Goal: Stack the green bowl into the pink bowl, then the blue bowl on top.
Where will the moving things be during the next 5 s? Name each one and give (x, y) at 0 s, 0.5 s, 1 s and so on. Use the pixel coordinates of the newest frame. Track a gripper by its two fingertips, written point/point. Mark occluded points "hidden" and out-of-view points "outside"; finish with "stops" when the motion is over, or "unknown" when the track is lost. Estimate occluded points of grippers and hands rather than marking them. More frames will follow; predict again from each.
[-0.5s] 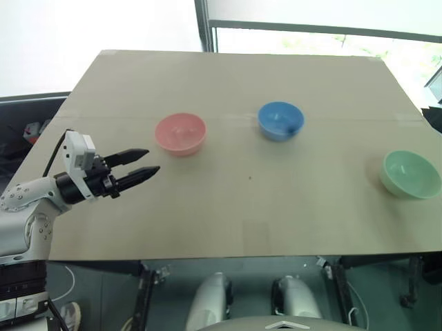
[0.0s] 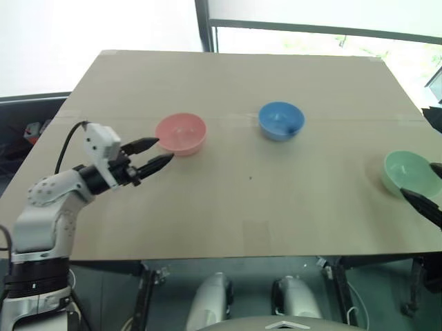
pink bowl: (180, 134) (185, 132) (191, 131) (251, 165) (260, 172) (256, 174) (257, 174) (260, 174) (256, 172) (246, 172) (246, 172)
green bowl: (411, 175) (412, 175) (414, 175) (414, 175) (414, 175) (414, 175) (397, 163) (265, 154) (258, 170) (249, 171) (249, 171)
left gripper: (160, 139)/(174, 154) (181, 140)/(190, 150) (202, 140)/(207, 146) (250, 181)/(255, 190) (271, 165)/(270, 197) (257, 139)/(260, 172) (246, 125)/(255, 156) (211, 103)/(229, 123) (211, 123)/(225, 148) (189, 161)/(189, 196) (175, 172)/(182, 204)
right gripper: (430, 164)/(400, 189) (387, 162)/(364, 191) (345, 160)/(327, 193) (338, 163)/(320, 197) (365, 154)/(339, 179) (402, 175)/(387, 183) (380, 168)/(369, 175) (269, 171)/(253, 182) (278, 117)/(265, 146) (296, 110)/(285, 132) (280, 130)/(276, 146)

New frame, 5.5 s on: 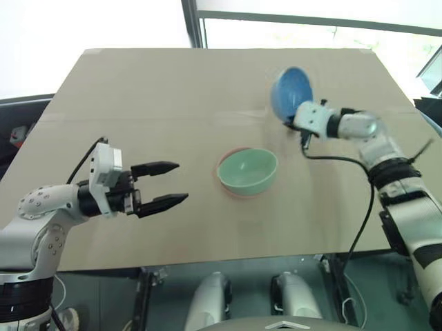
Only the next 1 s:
blue bowl: (291, 96) (259, 134) (250, 157)
left gripper: (180, 165)/(189, 194) (185, 161)/(194, 189) (186, 161)/(197, 188)
right gripper: (289, 118)/(283, 123) (265, 157)/(258, 167) (270, 141)/(265, 173)

